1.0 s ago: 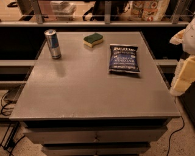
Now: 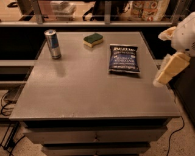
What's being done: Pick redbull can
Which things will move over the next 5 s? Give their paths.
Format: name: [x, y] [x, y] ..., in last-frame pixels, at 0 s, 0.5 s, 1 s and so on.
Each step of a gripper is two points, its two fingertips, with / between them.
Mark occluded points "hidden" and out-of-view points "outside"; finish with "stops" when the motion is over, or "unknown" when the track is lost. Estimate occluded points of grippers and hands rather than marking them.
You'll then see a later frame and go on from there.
robot gripper: [157, 83]/[159, 37] [139, 78]/[144, 35] [132, 77]/[139, 36] [112, 72]/[119, 34] [92, 66]/[99, 31] [84, 64]/[93, 31] [75, 62]/[86, 31] [67, 60]/[80, 31] [60, 57]/[73, 31] [52, 57]/[64, 32] [46, 55]/[58, 31]

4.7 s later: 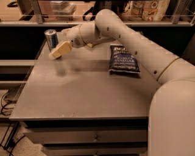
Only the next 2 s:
silver and blue Red Bull can: [53, 44] [53, 44] [53, 44] [56, 41] [63, 29]
robot gripper: [51, 57]/[62, 32] [44, 55]/[56, 31] [43, 50]/[53, 32] [46, 41]/[54, 28] [52, 28]/[61, 14]

